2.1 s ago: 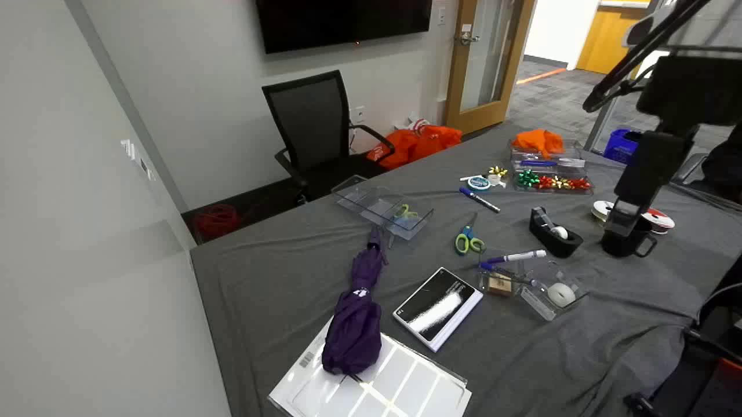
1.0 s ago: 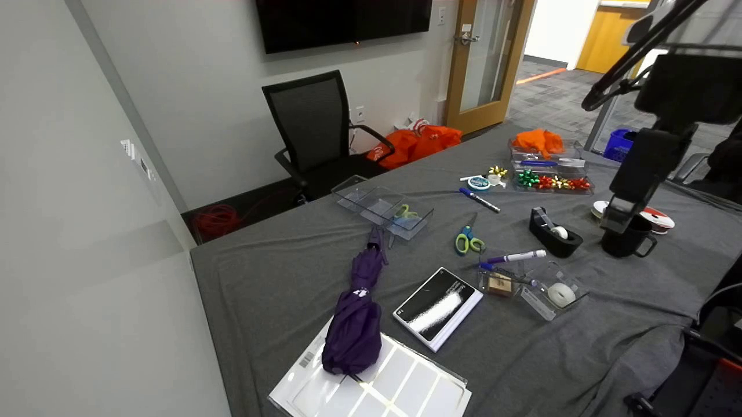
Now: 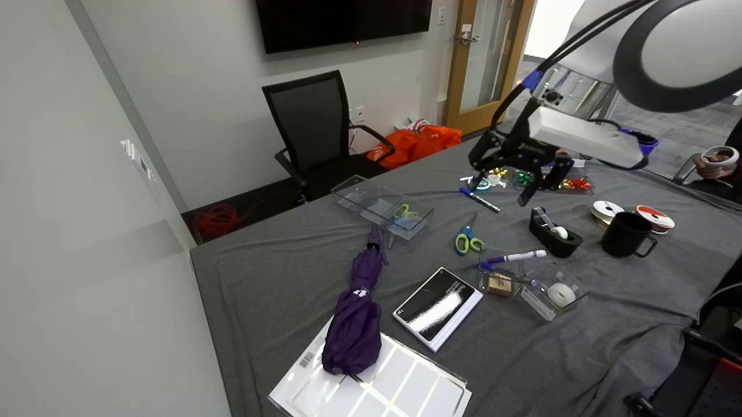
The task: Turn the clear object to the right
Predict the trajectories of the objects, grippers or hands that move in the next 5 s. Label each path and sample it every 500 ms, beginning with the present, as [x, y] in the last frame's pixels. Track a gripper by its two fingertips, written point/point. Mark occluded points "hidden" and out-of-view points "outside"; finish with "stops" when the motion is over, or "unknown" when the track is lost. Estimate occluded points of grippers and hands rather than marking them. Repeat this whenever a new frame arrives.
gripper: [520, 199]/[475, 186] [480, 189]/[443, 167] [473, 187]/[437, 165] [475, 187]/[440, 167] [462, 208]/[433, 191] [429, 215]/[404, 198] [422, 212]/[397, 196] [425, 218]/[402, 202] [435, 234]/[414, 218] [430, 243]/[415, 230] [421, 237]/[416, 233]

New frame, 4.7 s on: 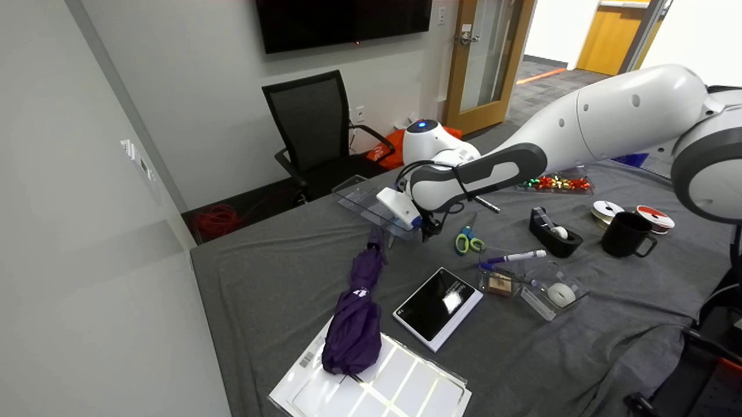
clear plastic organizer tray: [383, 207] [388, 204] [396, 201] [405, 200] [410, 204] [414, 207] [424, 209] [434, 213] [440, 220] stops
gripper: [426, 240]/[416, 231] [416, 233]/[415, 232] [405, 226]/[405, 226] [415, 234]/[414, 233] [413, 241]/[413, 240] [416, 245]/[416, 244] [416, 244]/[416, 243] [417, 245]/[417, 244] [426, 253]/[426, 253] [425, 264]/[428, 257] [411, 265]/[421, 245]

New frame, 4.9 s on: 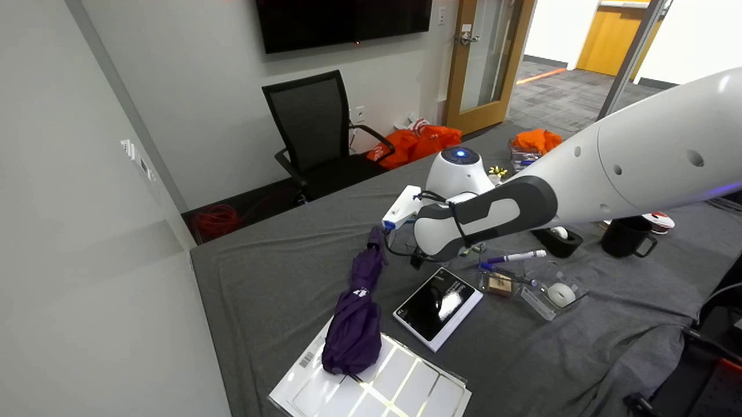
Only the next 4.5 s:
gripper: [417, 266]/[426, 250] [404, 255]/[416, 232] [422, 247]/[429, 226] [456, 256]/[465, 240] [462, 263]/[474, 249] [454, 263]/[469, 251] [443, 257]/[459, 246] [430, 251]/[448, 241] [432, 258]/[448, 244] [431, 257]/[445, 241]

